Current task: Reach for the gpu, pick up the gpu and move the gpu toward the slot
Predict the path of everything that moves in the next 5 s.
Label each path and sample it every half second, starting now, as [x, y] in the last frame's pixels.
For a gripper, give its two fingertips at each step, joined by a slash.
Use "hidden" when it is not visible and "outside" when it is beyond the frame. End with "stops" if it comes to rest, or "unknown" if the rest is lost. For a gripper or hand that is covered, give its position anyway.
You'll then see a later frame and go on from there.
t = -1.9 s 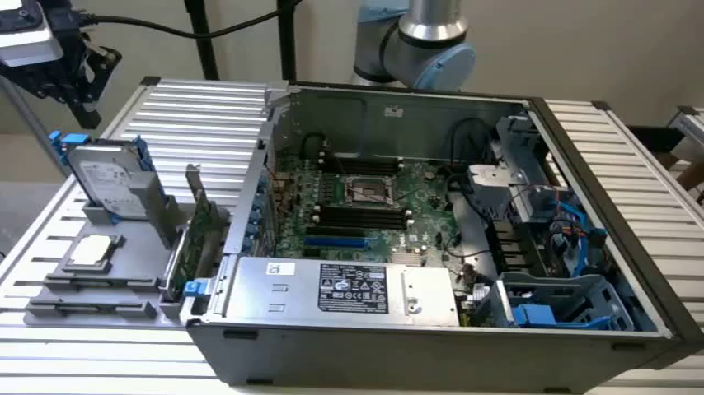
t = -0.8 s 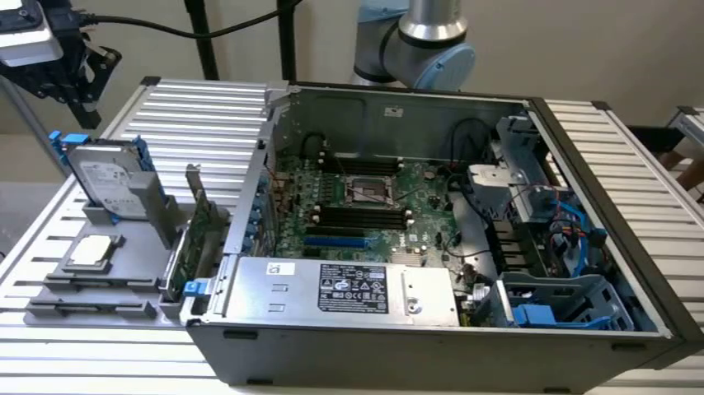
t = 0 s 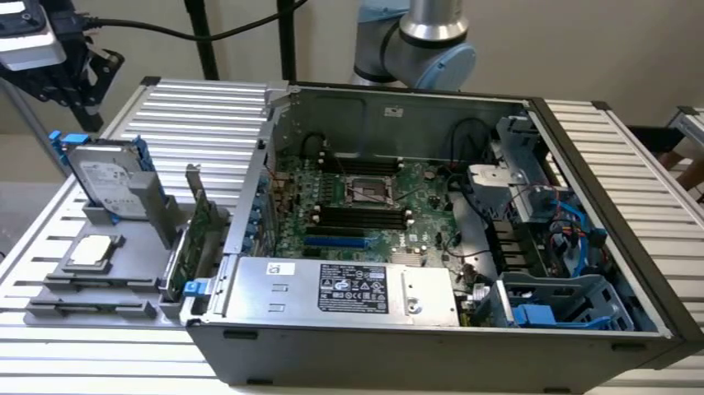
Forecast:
black two-finger gripper: [89, 129]/[97, 127] [91, 132]/[99, 130] [89, 135]/[97, 133] [86, 144]/[94, 142] [87, 153]/[94, 151] [103, 160]/[110, 158] [122, 169]/[129, 166] [139, 177]/[147, 174] [147, 181]/[155, 179] stops

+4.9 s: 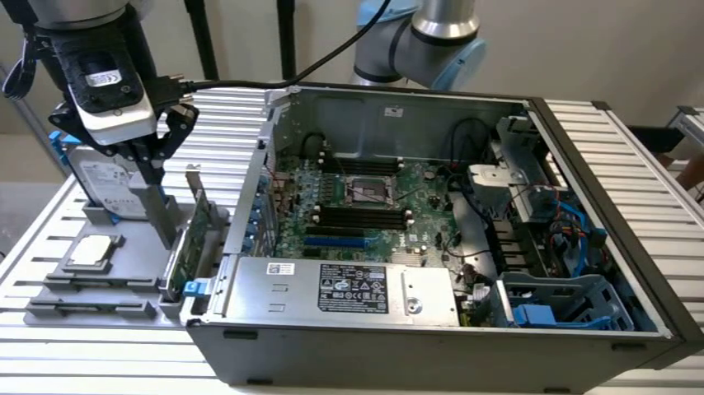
black two-finger gripper: [151, 183]/[158, 181] [149, 184]/[161, 182] [142, 183]/[167, 182] [134, 182]/[174, 182] [137, 187]/[176, 188] [141, 192]/[179, 193] [144, 199]/[181, 199] [148, 205]/[184, 205] [151, 212]/[187, 211] [154, 218]/[190, 217] [158, 224]/[192, 222]

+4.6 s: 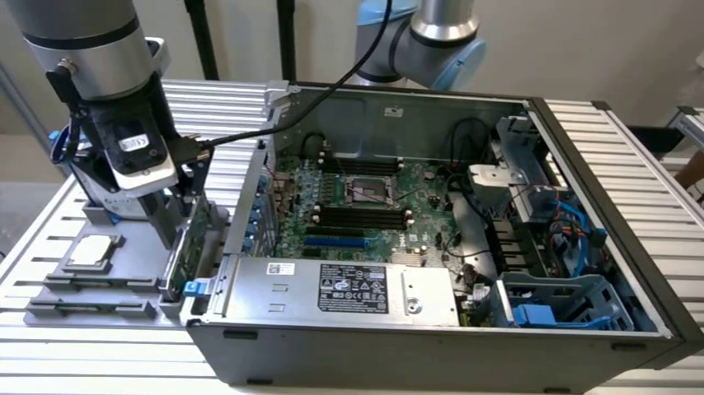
black two-finger gripper: [155, 219]/[190, 218] [159, 225]/[193, 223] [162, 231]/[195, 228] [166, 237]/[198, 233] [169, 242]/[200, 237] [171, 246]/[202, 241] [172, 248]/[203, 244] stops

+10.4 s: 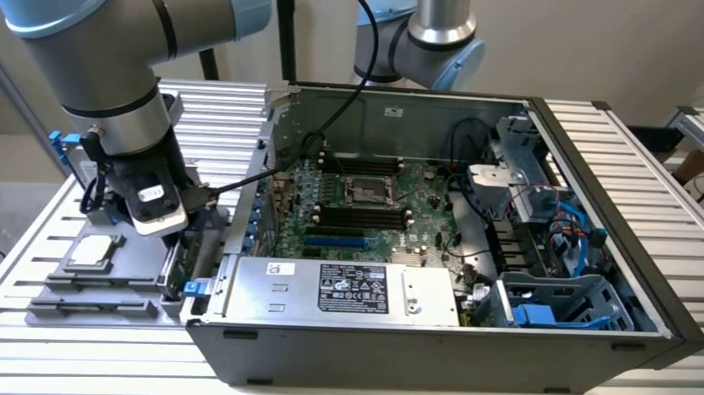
green graphics card: [185, 239] [183, 237] [181, 233] [179, 229] [176, 223] [172, 216] [168, 209] [169, 200] [177, 188] [185, 176] [193, 164]
black two-finger gripper: [181, 245]/[191, 244] [179, 242]/[190, 241] [177, 238]/[188, 237] [174, 233]/[185, 232] [169, 223]/[181, 222] [165, 213]/[177, 212] [160, 203]/[174, 202] [160, 192]/[175, 190] [167, 177]/[183, 176] [174, 162]/[191, 161] [181, 147]/[199, 146]

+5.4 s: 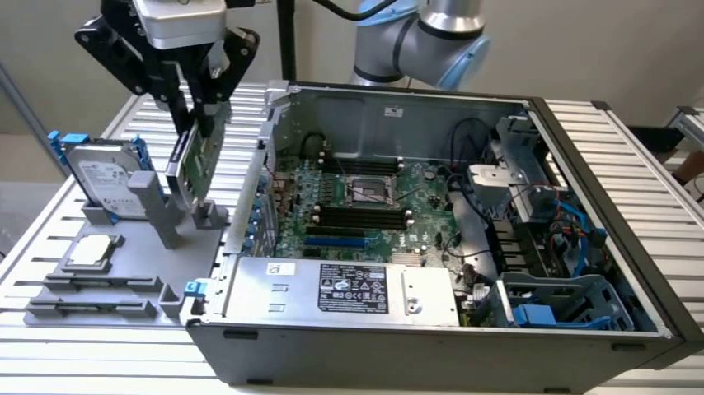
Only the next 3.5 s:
green graphics card: [199, 155] [222, 152] [246, 150] [269, 148] [292, 145] [317, 146] [343, 147] [363, 148]
black two-finger gripper: [187, 135]/[206, 134] [212, 134]/[231, 133] [236, 133]/[255, 132] [261, 132]/[280, 132] [285, 131]/[305, 131] [310, 132]/[330, 132] [335, 134]/[354, 134] [354, 135]/[374, 136]

